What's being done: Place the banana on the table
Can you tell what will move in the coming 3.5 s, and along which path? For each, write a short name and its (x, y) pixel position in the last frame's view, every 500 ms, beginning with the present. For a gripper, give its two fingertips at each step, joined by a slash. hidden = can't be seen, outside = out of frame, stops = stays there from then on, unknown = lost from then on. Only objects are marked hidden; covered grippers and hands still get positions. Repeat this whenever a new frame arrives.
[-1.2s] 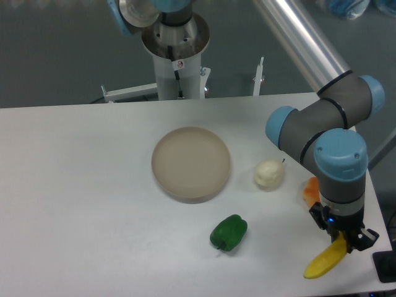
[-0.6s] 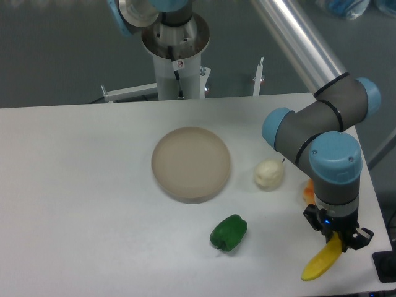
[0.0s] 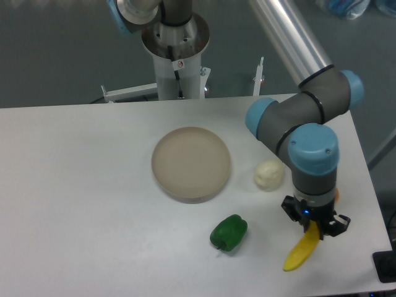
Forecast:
yellow banana: (309, 239) (291, 251) (286, 256) (281, 261) stops
gripper: (324, 237)/(312, 232) (304, 250)/(293, 244) (297, 261)/(288, 255) (291, 262)/(281, 256) (289, 263)/(279, 256) (289, 263)/(279, 256) (304, 269)/(272, 249) (324, 261)/(288, 242)

